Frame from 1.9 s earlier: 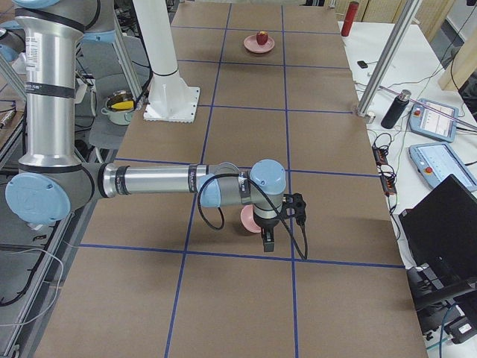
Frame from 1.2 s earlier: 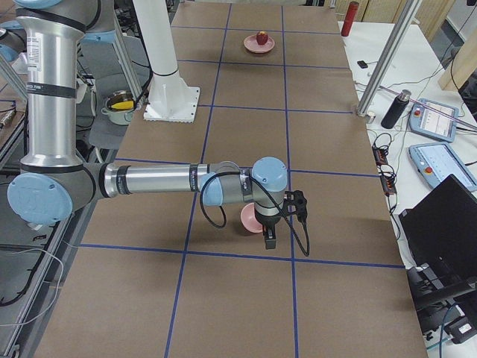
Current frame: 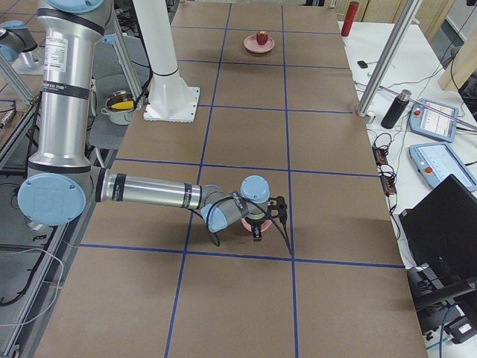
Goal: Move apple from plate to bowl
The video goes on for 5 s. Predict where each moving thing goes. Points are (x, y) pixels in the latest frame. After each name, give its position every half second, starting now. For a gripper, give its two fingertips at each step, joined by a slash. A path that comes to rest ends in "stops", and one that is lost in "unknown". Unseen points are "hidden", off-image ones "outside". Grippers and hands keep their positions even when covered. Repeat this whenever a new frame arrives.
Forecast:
pink bowl: (256, 219) (258, 210) (260, 201) (262, 169) (262, 132) (263, 101) (260, 100) stops
robot's right gripper: (254, 219)/(257, 237) (252, 230)/(252, 233) (260, 214)/(260, 215) (273, 161)/(273, 161) (265, 125)/(265, 126) (259, 108)/(259, 109) (255, 107)/(255, 107) (256, 107)/(256, 107) (257, 105)/(256, 109) (272, 91)/(269, 105) (297, 115)/(298, 131)

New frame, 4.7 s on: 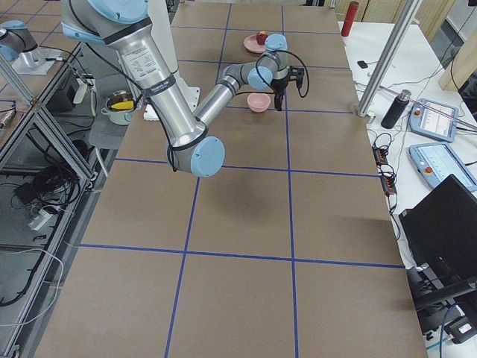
red apple: (262, 38) (262, 38) (262, 38) (262, 38) (262, 38) (262, 38) (262, 38) (262, 37) (264, 42) (269, 53) (269, 73)
robot's left gripper: outside outside (273, 4)/(269, 10) (267, 21)/(265, 27) (267, 34)/(266, 39) (266, 38)/(264, 44) (263, 41)/(261, 47) (263, 43)/(260, 48) (268, 38)/(266, 43) (275, 46)/(275, 52) (270, 74)/(271, 81)
robot's right gripper: (282, 97)/(280, 111) (304, 133)/(307, 150) (292, 186)/(299, 208) (280, 204)/(288, 227) (279, 204)/(286, 228) (279, 205)/(286, 229) (279, 205)/(286, 229) (279, 205)/(286, 228) (277, 207)/(284, 230) (271, 218)/(275, 243) (268, 222)/(272, 247)

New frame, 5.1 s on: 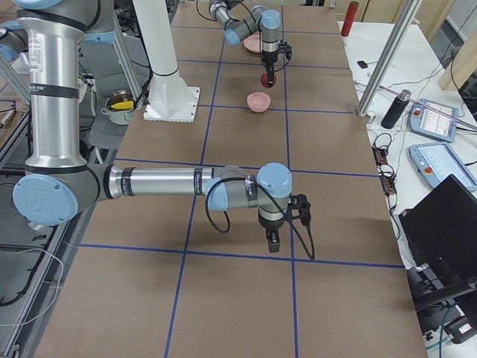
red apple: (268, 80) (262, 90) (259, 97) (259, 99) stops
robot's left gripper: (269, 79)/(270, 87) (262, 91)/(263, 100) (260, 94)/(260, 103) (260, 98)/(260, 106) (261, 98)/(262, 108) (262, 91)/(262, 100) (270, 61)/(267, 69) (280, 27)/(275, 34) (270, 1)/(265, 7) outside outside

